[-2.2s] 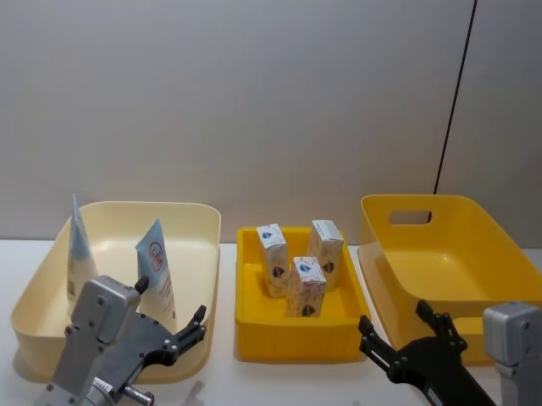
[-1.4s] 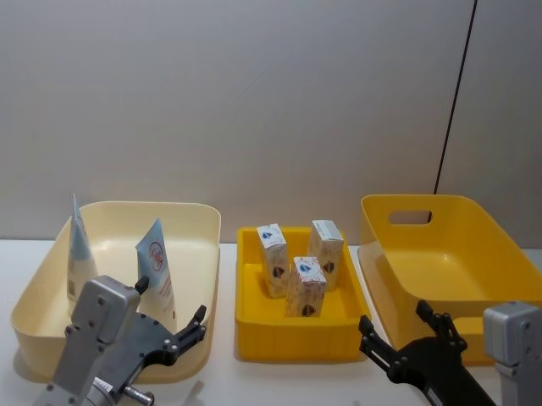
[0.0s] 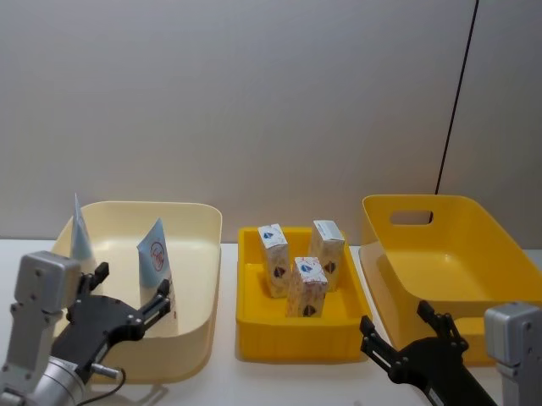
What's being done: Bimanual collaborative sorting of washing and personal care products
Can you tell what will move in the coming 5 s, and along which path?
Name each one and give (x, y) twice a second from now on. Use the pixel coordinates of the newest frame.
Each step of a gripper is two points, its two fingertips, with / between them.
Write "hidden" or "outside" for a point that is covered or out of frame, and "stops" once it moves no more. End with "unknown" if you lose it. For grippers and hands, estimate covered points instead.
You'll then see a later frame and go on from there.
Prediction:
blue and white cleanser tube: (158, 285) (158, 285) (158, 285) (156, 284) (154, 283) (147, 277) (149, 254) (183, 240) (217, 226) (229, 225) (236, 226)
robot's left gripper: (106, 263)/(164, 280) (104, 255)/(159, 267) (118, 251)/(170, 262) (125, 251)/(174, 262) (137, 253)/(165, 260) (144, 252)/(157, 255) (138, 216)/(151, 219) (169, 195)/(182, 199) (216, 197)/(227, 201) (231, 198)/(243, 202) (236, 198)/(247, 203)
robot's right gripper: (365, 319)/(421, 303) (365, 319)/(421, 303) (365, 319)/(421, 303) (365, 319)/(421, 303) (365, 319)/(421, 303) (365, 319)/(421, 303) (365, 319)/(421, 303) (365, 319)/(421, 303) (365, 319)/(421, 303) (362, 320)/(418, 302) (317, 317)/(373, 294)

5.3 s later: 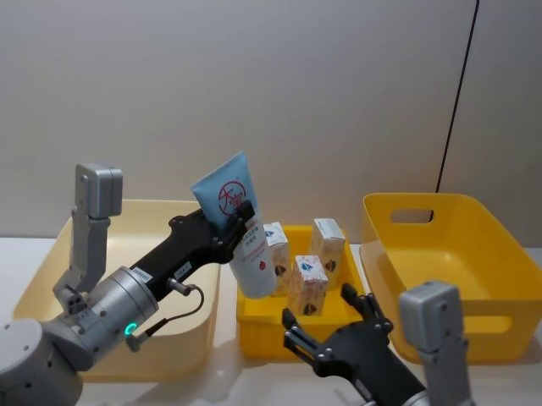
blue and white cleanser tube: (240, 228) (240, 228) (240, 228) (241, 228) (241, 229) (240, 229) (239, 230) (243, 230) (255, 229) (303, 218) (373, 197)
robot's left gripper: (236, 198)/(248, 203) (237, 198)/(249, 202) (237, 198)/(249, 202) (237, 198)/(249, 203) (237, 198)/(248, 202) (237, 198)/(249, 203) (237, 198)/(249, 203) (237, 198)/(249, 202) (229, 193)/(260, 205) (222, 191)/(266, 209) (222, 191)/(266, 209)
robot's right gripper: (286, 314)/(344, 287) (259, 298)/(319, 272) (242, 278)/(304, 254) (237, 270)/(297, 249) (232, 266)/(291, 245) (224, 265)/(282, 244) (217, 264)/(272, 244) (223, 260)/(260, 246) (233, 258)/(266, 246) (289, 248)/(323, 238) (358, 219)/(392, 213)

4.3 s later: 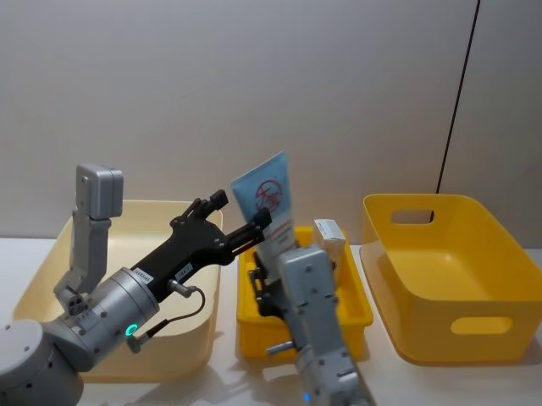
blue and white cleanser tube: (273, 226) (349, 206) (410, 182) (468, 178) (485, 200) (480, 215) (484, 275) hidden hidden hidden hidden
robot's left gripper: (224, 191)/(266, 208) (222, 191)/(266, 209) (222, 191)/(266, 209) (222, 191)/(266, 209) (222, 191)/(266, 209) (222, 191)/(266, 209) (222, 191)/(266, 209) (222, 191)/(266, 209) (222, 191)/(266, 209) (222, 191)/(266, 209) (213, 206)/(259, 226)
robot's right gripper: (259, 254)/(292, 243) (334, 232)/(367, 224) (389, 205)/(423, 200) (449, 202)/(485, 201) (466, 226)/(501, 225) (463, 245)/(497, 244) (454, 252)/(504, 250) (449, 254)/(510, 252) (450, 246)/(512, 245) (461, 218)/(528, 219) (460, 210)/(529, 211)

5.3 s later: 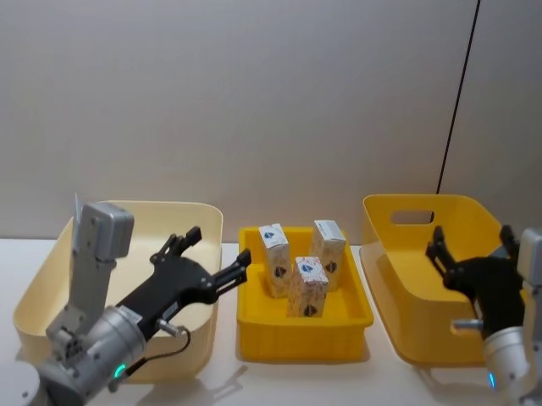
pink patterned carton: (307, 291) (307, 291) (307, 291) (307, 291) (307, 291) (307, 291) (307, 291) (307, 291) (307, 291) (307, 283) (326, 250)
robot's left gripper: (198, 228)/(246, 250) (168, 260)/(220, 286) (148, 277)/(203, 305) stops
robot's right gripper: (436, 232)/(502, 229) (390, 284)/(449, 272) (364, 319)/(421, 303) (359, 311)/(415, 294) (335, 288)/(389, 273) (311, 273)/(363, 259) (293, 269)/(343, 257) (282, 276)/(331, 266) (282, 280)/(323, 273) (290, 280)/(313, 276) (298, 259)/(321, 256)

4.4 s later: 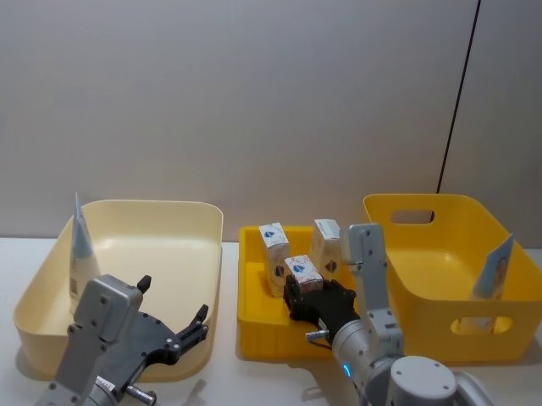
pink patterned carton: (303, 289) (322, 256) (341, 223) (376, 202) (423, 189) (441, 211) (453, 242) (442, 288) (447, 305) hidden hidden
robot's right gripper: (290, 280)/(313, 276) (295, 267)/(318, 264) (317, 222)/(340, 220) (378, 172)/(404, 172) (421, 171)/(448, 171) (432, 197)/(460, 196) (441, 226)/(469, 225) (439, 237)/(474, 237) (427, 244)/(488, 243) (418, 235)/(478, 233) (395, 220)/(454, 214)

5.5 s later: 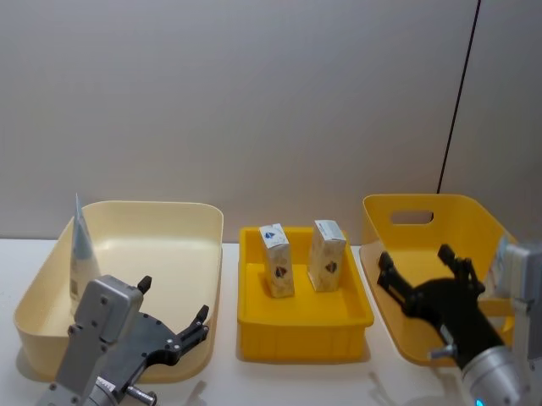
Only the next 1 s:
robot's right gripper: (383, 256)/(441, 246) (365, 317)/(421, 301) (365, 319)/(421, 303)

